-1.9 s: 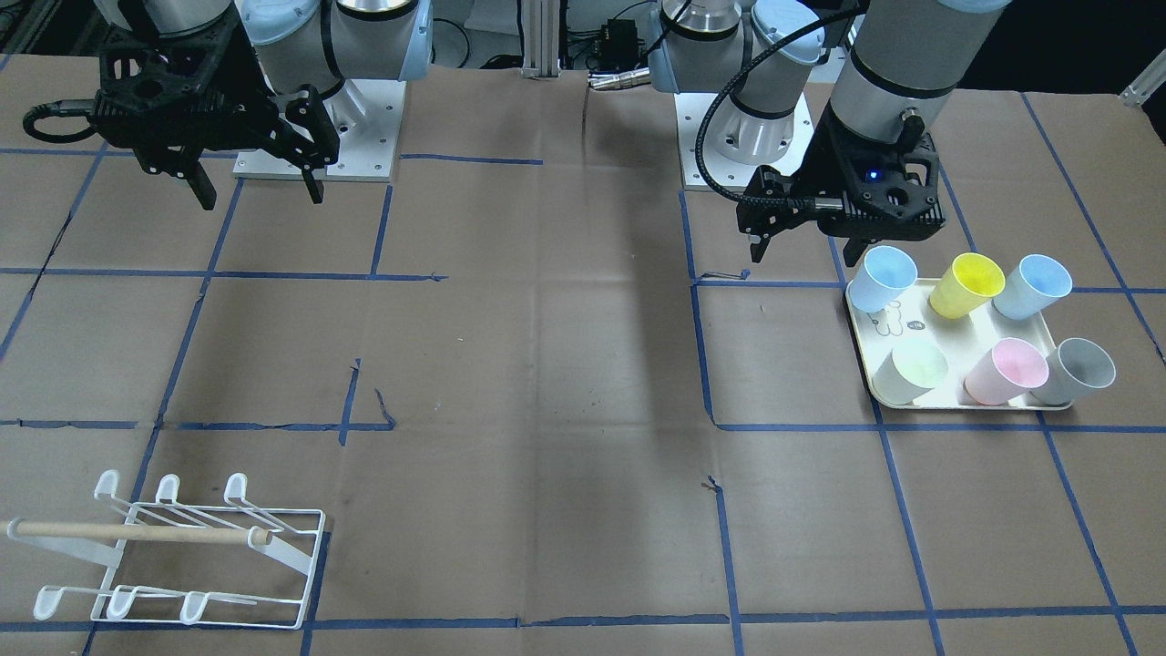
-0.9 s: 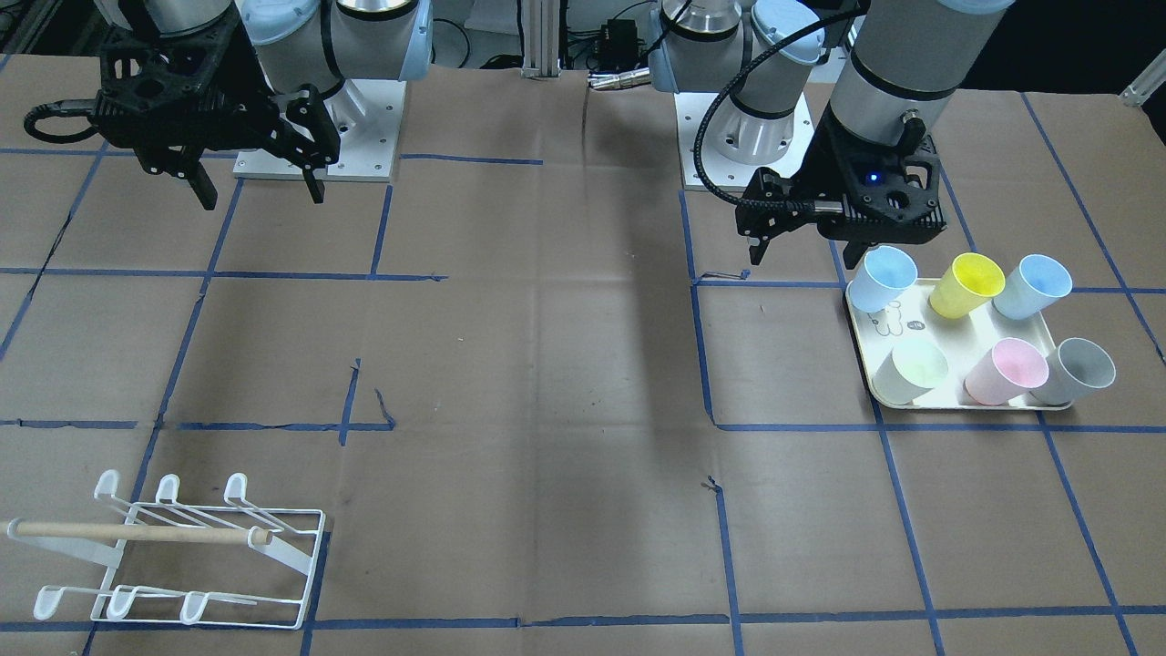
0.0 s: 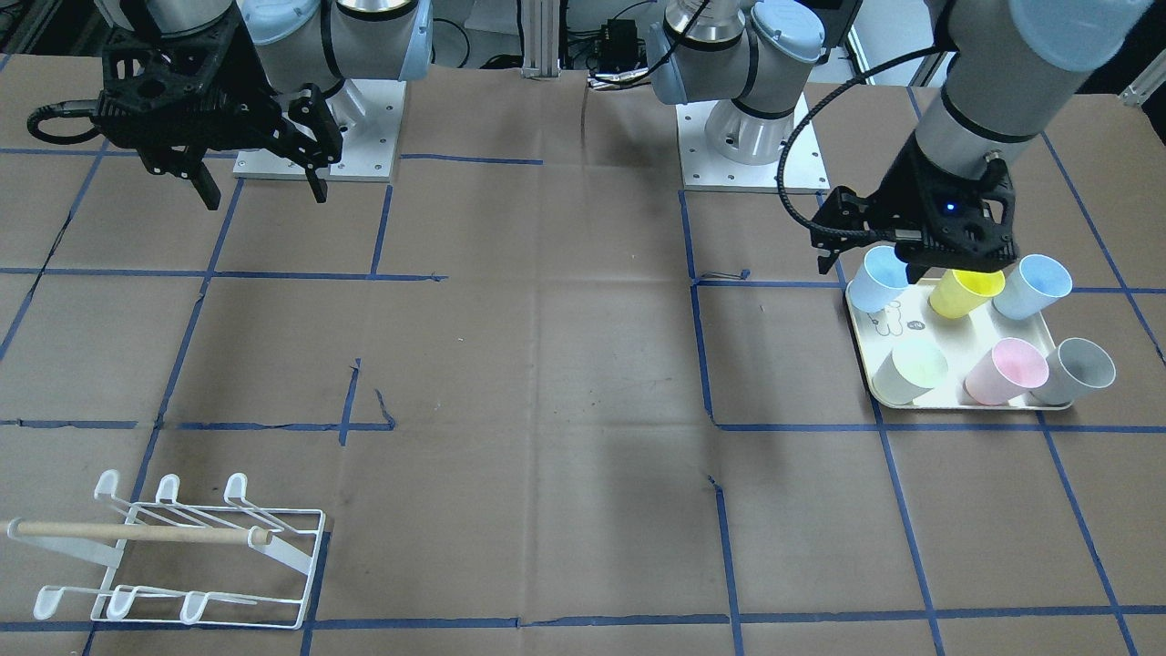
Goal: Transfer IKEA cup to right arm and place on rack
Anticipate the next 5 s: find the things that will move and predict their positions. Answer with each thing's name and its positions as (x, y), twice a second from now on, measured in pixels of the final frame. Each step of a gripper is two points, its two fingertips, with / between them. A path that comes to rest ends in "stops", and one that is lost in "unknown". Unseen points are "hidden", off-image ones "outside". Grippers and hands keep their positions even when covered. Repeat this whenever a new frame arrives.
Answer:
white plastic cup: (909, 372) (909, 372) (909, 372) (909, 372) (909, 372) (909, 372) (909, 372) (916, 372) (964, 377) (928, 392) (888, 407)
robot's left gripper: (907, 278)/(827, 269) (982, 287)/(907, 276) (978, 317)/(907, 309) (952, 354)/(885, 349) (928, 363)/(865, 359) (908, 356)/(851, 352) (896, 358)/(866, 356) (900, 354)/(898, 354) (942, 357)/(940, 357) (962, 370)/(960, 370) (894, 371)/(892, 369)
robot's right gripper: (320, 198)/(223, 204) (320, 198)/(223, 204) (320, 198)/(223, 205) (314, 209)/(215, 212) (316, 241)/(220, 240) (340, 267)/(259, 266) (368, 285)/(312, 283) (387, 293)/(360, 291) (392, 286)/(385, 288) (397, 285)/(391, 288) (424, 251)/(416, 271)

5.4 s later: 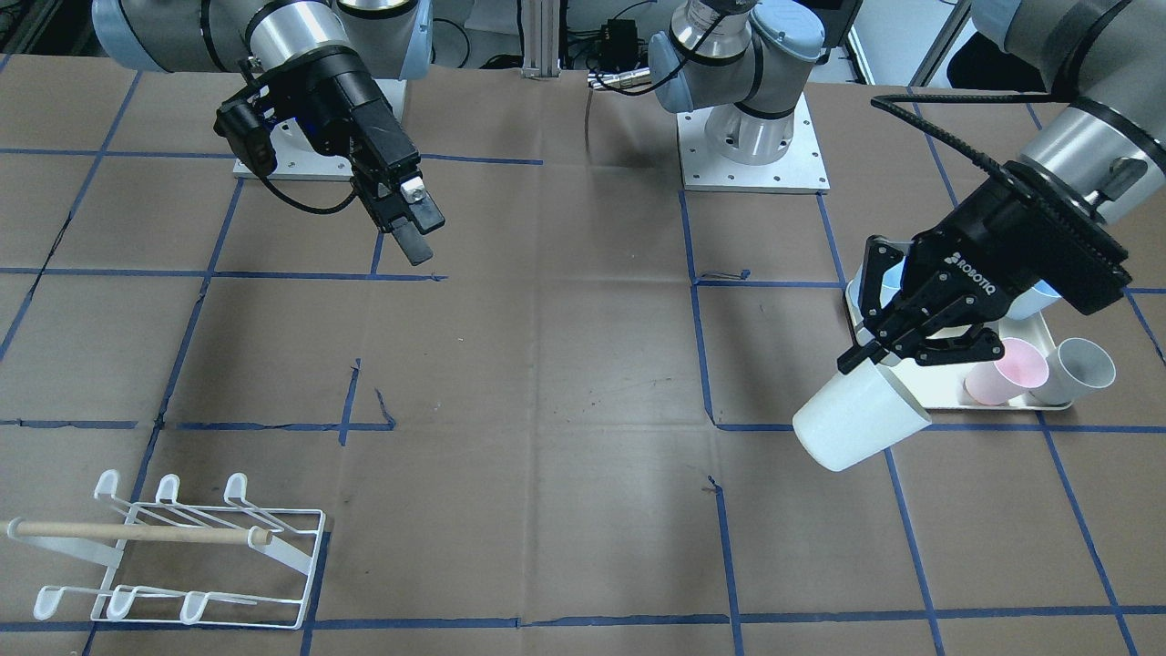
white plastic cup: (860, 417) (782, 416) (726, 407) (681, 394) (647, 377) (614, 362) (591, 355) stops
robot's left gripper: (845, 373)/(843, 371) (773, 371)/(771, 368) (706, 372)/(704, 370) (669, 351)/(667, 349) (642, 339)/(640, 336) (607, 324)/(606, 322) (587, 316)/(585, 313) stops
robot's right gripper: (432, 232)/(424, 261) (436, 226)/(431, 256) (437, 228)/(432, 257) (453, 249)/(456, 274) (489, 283)/(491, 298) (537, 317)/(534, 324) (554, 335)/(548, 339) (563, 350)/(556, 351) (578, 354)/(568, 353) stops

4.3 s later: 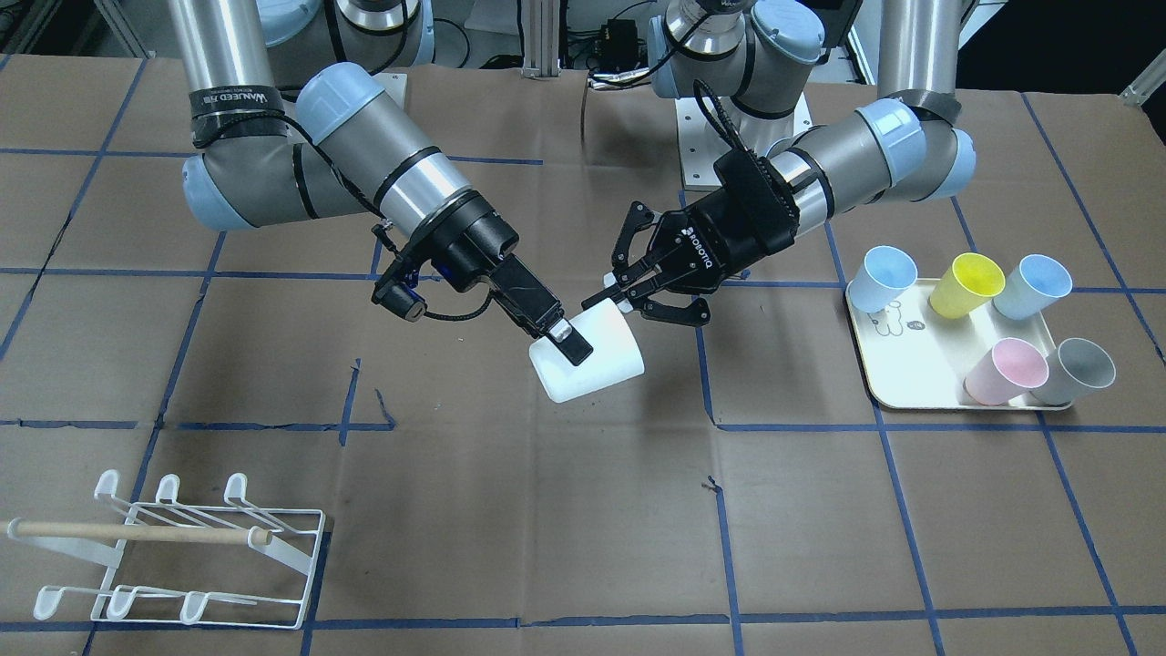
white plastic cup: (587, 354) (585, 352) (584, 351) (583, 350) (583, 349) (584, 348) (570, 355) (546, 366) (422, 419) (279, 479) (123, 559)
robot's left gripper: (585, 314)/(583, 312) (585, 314)/(584, 312) (584, 314)/(583, 311) (581, 313)/(580, 310) (581, 313)/(580, 310) (588, 324)/(574, 299) (622, 339)/(576, 261) (701, 333)/(649, 250) (767, 372)/(706, 297) (796, 441)/(721, 404) (788, 402)/(708, 393)
robot's right gripper: (583, 356)/(572, 356) (584, 357)/(573, 357) (584, 358)/(573, 359) (586, 361)/(576, 361) (591, 363)/(582, 362) (591, 362)/(582, 362) (591, 361)/(582, 361) (560, 376)/(555, 376) (455, 412)/(436, 431) (306, 475)/(252, 498) (151, 563)/(70, 574)

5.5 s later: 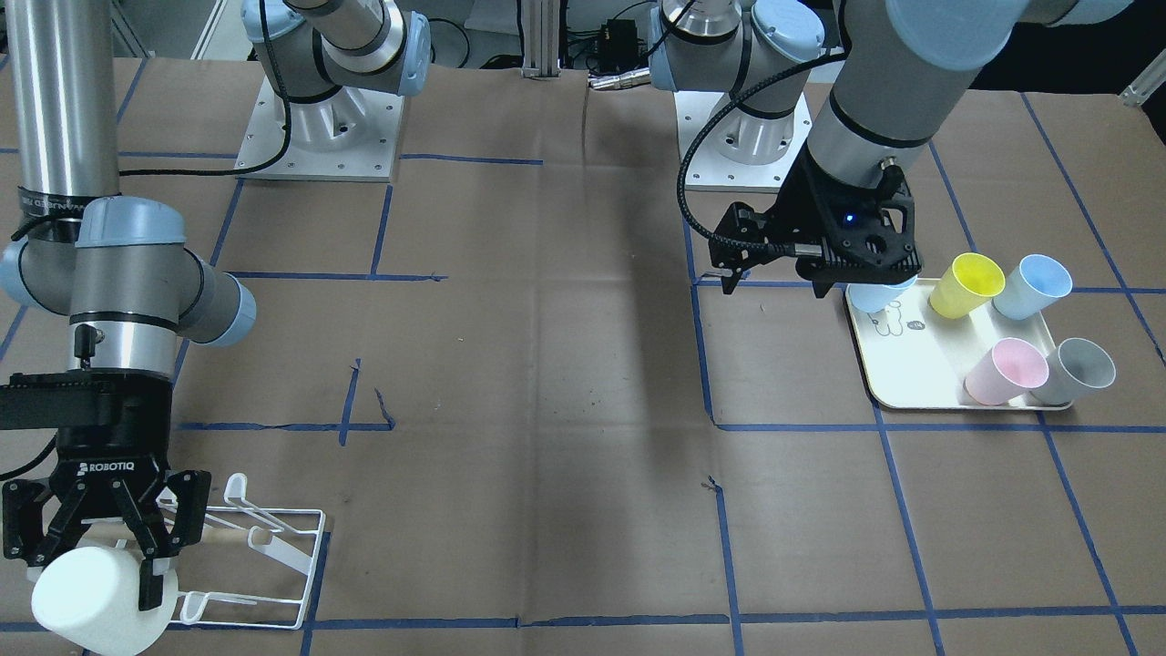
white plastic cup: (102, 600) (133, 608) (163, 616) (187, 620) (198, 616) (208, 611) stops
robot's left gripper: (810, 298)/(728, 295) (827, 249)/(743, 247) (867, 246)/(784, 242) (932, 219)/(856, 212) (943, 214)/(875, 206) (942, 242)/(877, 235) (912, 265)/(851, 258) (889, 273)/(831, 267) (885, 271)/(832, 267) (886, 271)/(845, 269) (883, 276)/(881, 276)
robot's right gripper: (141, 607)/(53, 614) (203, 632)/(120, 644) (221, 634)/(141, 647) (222, 630)/(143, 642) (223, 620)/(146, 632) (227, 613)/(145, 625) (228, 604)/(122, 618) (198, 581)/(75, 599) (225, 512)/(90, 536) (346, 449)/(258, 486) (399, 412)/(366, 441)

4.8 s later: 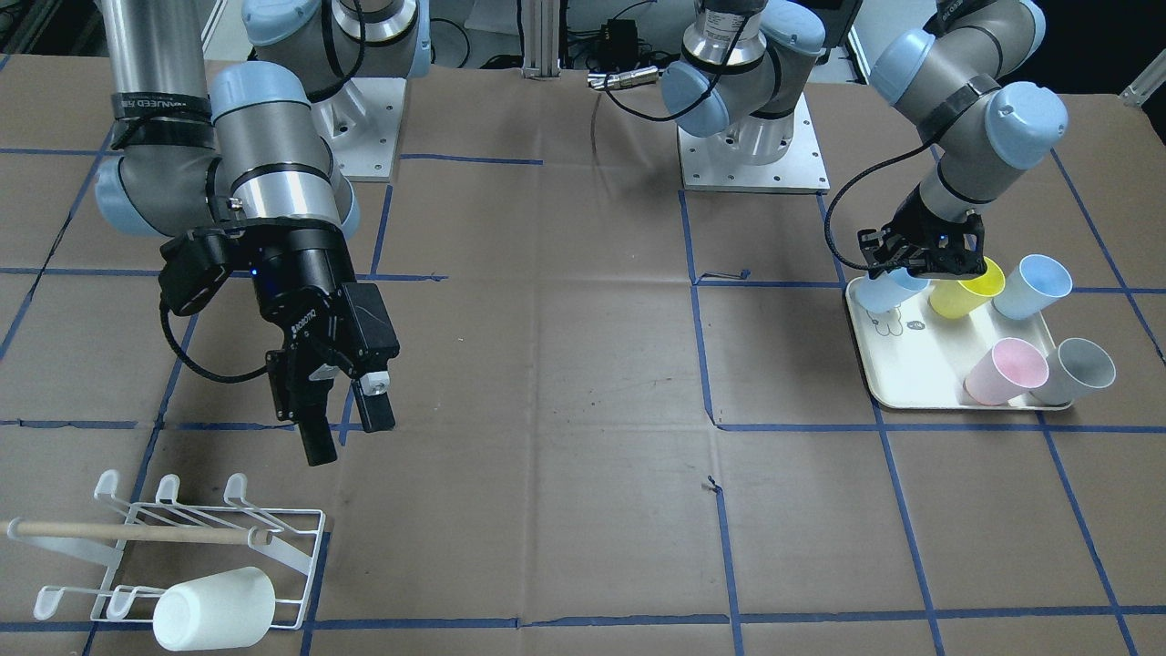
light blue plastic cup: (889, 286) (911, 292) (949, 308) (983, 325) (893, 349) (803, 374) (716, 389) (635, 387) (613, 397) (601, 402) (589, 394)
robot's left gripper: (878, 274)/(868, 274) (892, 278)/(890, 278) (944, 266)/(942, 265) (960, 303)/(958, 303) (883, 350)/(882, 349) (773, 350)/(771, 348) (714, 351)/(713, 349) (630, 348)/(629, 345) (612, 364)/(611, 362) (587, 357)/(586, 355) (568, 347)/(567, 345)
robot's right gripper: (375, 429)/(321, 461) (427, 398)/(408, 423) (444, 394)/(436, 414) (445, 399)/(437, 418) (441, 399)/(434, 418) (451, 394)/(450, 411) (457, 396)/(463, 409) (450, 402)/(457, 413) (447, 409)/(455, 417) (439, 411)/(458, 413) (478, 401)/(487, 405)

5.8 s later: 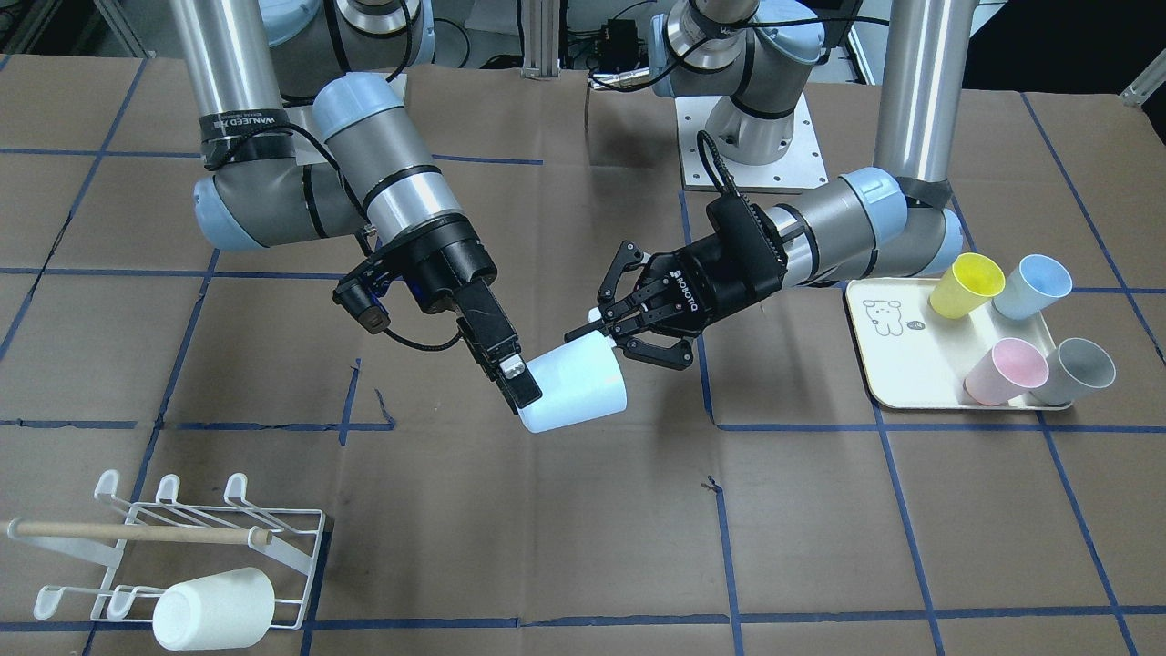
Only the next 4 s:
light blue plastic cup: (570, 383) (567, 384) (564, 383) (563, 381) (564, 380) (564, 379) (536, 392) (404, 440) (211, 502)
robot's left gripper: (567, 346)/(567, 344) (567, 346)/(566, 344) (563, 347)/(562, 345) (562, 347)/(561, 345) (572, 368)/(560, 346) (596, 384)/(558, 313) (694, 374)/(654, 284) (763, 411)/(717, 325) (803, 502)/(746, 444)
robot's right gripper: (530, 400)/(526, 407) (549, 405)/(542, 411) (556, 409)/(549, 415) (561, 413)/(554, 418) (562, 414)/(555, 419) (566, 412)/(559, 417) (542, 422)/(537, 427) (402, 474)/(388, 486) (230, 518)/(175, 539)

